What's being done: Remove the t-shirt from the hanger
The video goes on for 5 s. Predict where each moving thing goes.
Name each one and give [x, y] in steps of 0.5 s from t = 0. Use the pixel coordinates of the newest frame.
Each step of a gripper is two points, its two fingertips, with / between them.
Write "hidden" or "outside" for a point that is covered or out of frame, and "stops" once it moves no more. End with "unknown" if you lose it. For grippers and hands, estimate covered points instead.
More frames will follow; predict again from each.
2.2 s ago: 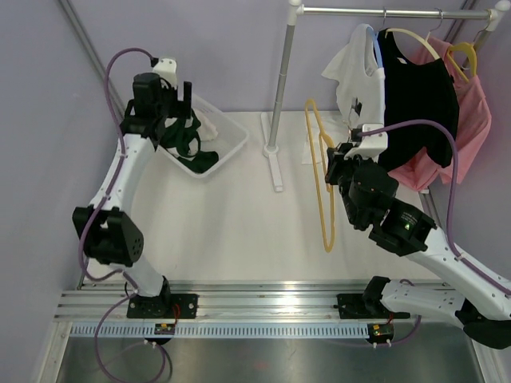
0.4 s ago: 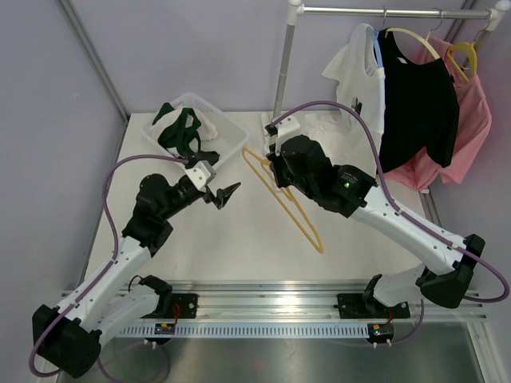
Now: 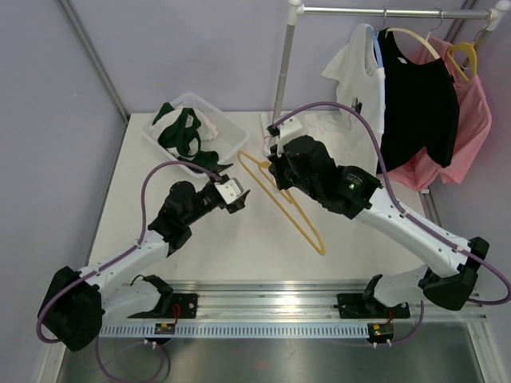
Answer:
yellow hanger: [282, 199] [281, 205] [280, 211] [285, 213] [310, 194] [331, 148] [328, 96] [316, 73] [309, 64] [301, 57] [298, 64]
robot's left gripper: [233, 165]/[249, 188] [224, 158]/[242, 179] [232, 165]/[245, 183] [236, 170]/[246, 186] [225, 160]/[244, 186] [223, 158]/[244, 184] [221, 158]/[242, 183] [221, 159]/[243, 183] stops
robot's right gripper: [273, 167]/[273, 167] [273, 176]/[273, 176] [268, 181]/[268, 181] [264, 186]/[264, 186] [299, 166]/[299, 166] [341, 118]/[341, 118] [334, 65]/[334, 65] [319, 40]/[319, 40] [313, 29]/[313, 29] [312, 31]/[312, 31] [306, 41]/[306, 41]

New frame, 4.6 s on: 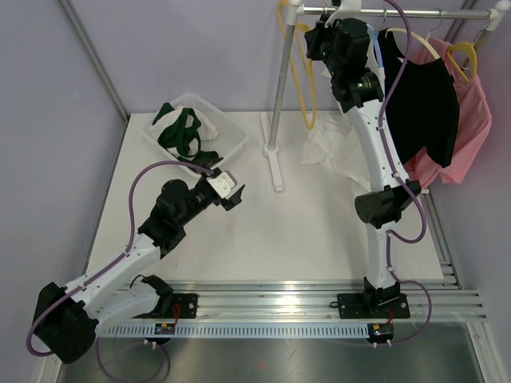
yellow hanger: [299, 57] [298, 67] [301, 72] [304, 74] [306, 71] stops
robot's right gripper: [308, 35]/[308, 35] [306, 41]/[306, 41] [301, 47]/[305, 46] [295, 50]/[318, 48] [315, 55]/[347, 54] [342, 49]/[373, 51] [371, 45]/[400, 48] [377, 38]/[398, 40] [374, 34]/[387, 35] [375, 35]/[379, 35] [376, 33]/[378, 34]

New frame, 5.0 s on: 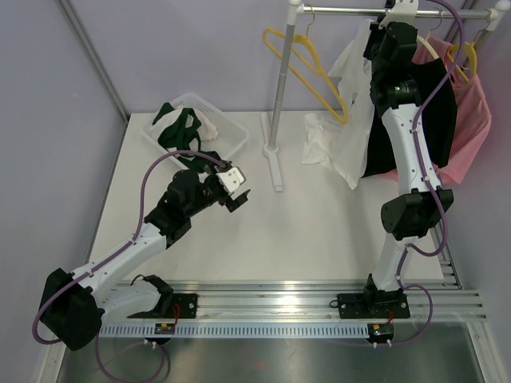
white t-shirt: [347, 113] [348, 114] [348, 112] [339, 110] [350, 128] [359, 158] [353, 194] [345, 214] [334, 216] [319, 217] [300, 218]
blue hanger: [378, 61] [380, 61] [377, 58] [362, 54] [377, 68] [391, 102] [381, 162] [360, 203] [336, 210] [311, 212] [287, 199]
robot's right gripper: [377, 33]/[378, 33] [380, 35]/[381, 35] [377, 33]/[377, 33] [361, 26]/[362, 26] [374, 36]/[374, 36] [402, 77]/[403, 77] [390, 143]/[390, 143] [352, 188]/[352, 188] [333, 183]/[333, 183] [306, 185]/[306, 185] [271, 159]/[272, 159]

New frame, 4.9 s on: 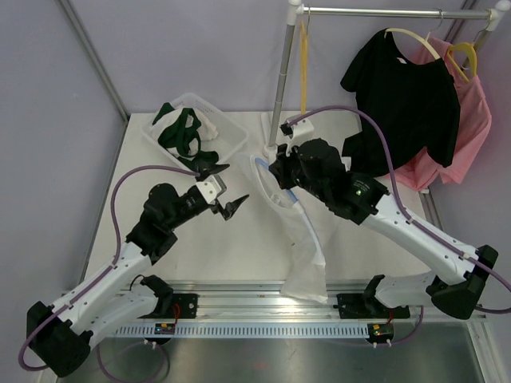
white t-shirt: [302, 220] [286, 200] [284, 205] [283, 209] [283, 210] [283, 211] [282, 213] [281, 211] [278, 202] [273, 193] [273, 200]
blue hanger: [287, 201] [280, 177] [275, 189] [271, 197] [270, 198] [269, 200] [267, 203] [264, 199] [261, 188] [259, 176] [260, 182]
robot's left gripper: [230, 166]/[249, 194] [210, 158]/[236, 179] [214, 154]/[240, 173] [216, 155]/[240, 171] [215, 152]/[237, 166] [221, 154]/[240, 169] [222, 155]/[239, 168] [229, 161]/[229, 161] [221, 154]/[221, 154] [212, 126]/[212, 126] [237, 149]/[237, 149]
robot's right gripper: [272, 166]/[273, 166] [264, 140]/[264, 140] [255, 161]/[256, 161] [253, 160]/[253, 160] [252, 161]/[252, 161] [251, 162]/[251, 162] [246, 168]/[246, 168] [245, 167]/[245, 167] [238, 155]/[238, 154] [241, 131]/[241, 131] [242, 142]/[242, 142]

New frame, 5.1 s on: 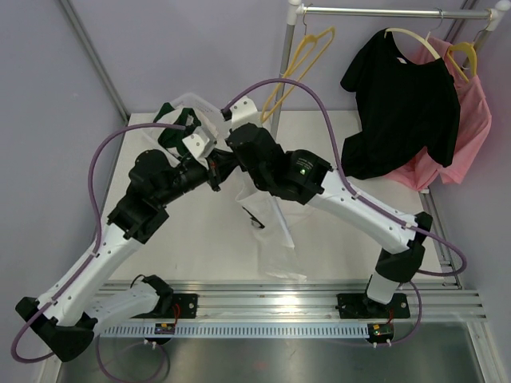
white t-shirt: [273, 203] [271, 190] [268, 188] [264, 191] [259, 194] [259, 194] [259, 190] [262, 188] [264, 188] [268, 188] [274, 190]
blue hanger: [260, 185] [273, 172] [267, 169] [257, 175] [246, 179] [247, 180] [247, 174] [248, 167] [249, 165] [259, 166] [281, 175]
robot's left gripper: [244, 156]/[245, 157] [243, 166]/[255, 182] [238, 182]/[250, 215] [241, 178]/[253, 212] [246, 185]/[254, 205] [251, 199]/[251, 199] [252, 206]/[252, 206] [259, 226]/[259, 226] [272, 238]/[272, 238] stops
robot's right gripper: [246, 144]/[246, 144] [260, 127]/[260, 127] [257, 124]/[257, 124] [242, 130]/[242, 130] [228, 136]/[228, 136] [230, 134]/[230, 134] [232, 125]/[232, 125] [235, 118]/[235, 118] [238, 119]/[238, 119] [253, 122]/[253, 122] [276, 128]/[276, 128]

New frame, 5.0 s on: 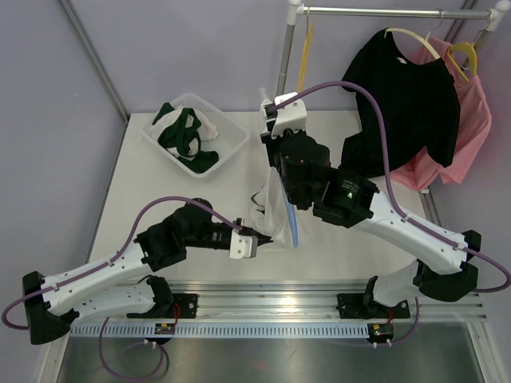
white t-shirt: [275, 190] [265, 196] [258, 197] [257, 200] [255, 207] [253, 208] [252, 206] [252, 200] [252, 201] [253, 207] [253, 210]
blue hanger: [281, 174] [286, 192] [289, 203] [290, 208] [285, 208] [277, 206] [281, 208] [292, 206] [290, 196] [289, 192] [287, 191]
robot's left gripper: [274, 240]/[274, 240] [264, 199]/[264, 199] [238, 160]/[238, 160] [226, 161]/[245, 186] [241, 172]/[253, 204] [246, 174]/[246, 174] [228, 153]/[228, 153] [227, 142]/[227, 142] [231, 152]/[231, 152] [238, 180]/[247, 190] [236, 186]/[252, 203]
robot's right gripper: [276, 128]/[276, 128] [273, 146]/[273, 146] [277, 160]/[277, 160] [276, 164]/[276, 164] [268, 166]/[268, 166] [256, 167]/[256, 167] [264, 169]/[265, 169] [283, 170]/[283, 170] [286, 161]/[286, 161] [292, 157]/[292, 157] [282, 159]/[283, 159]

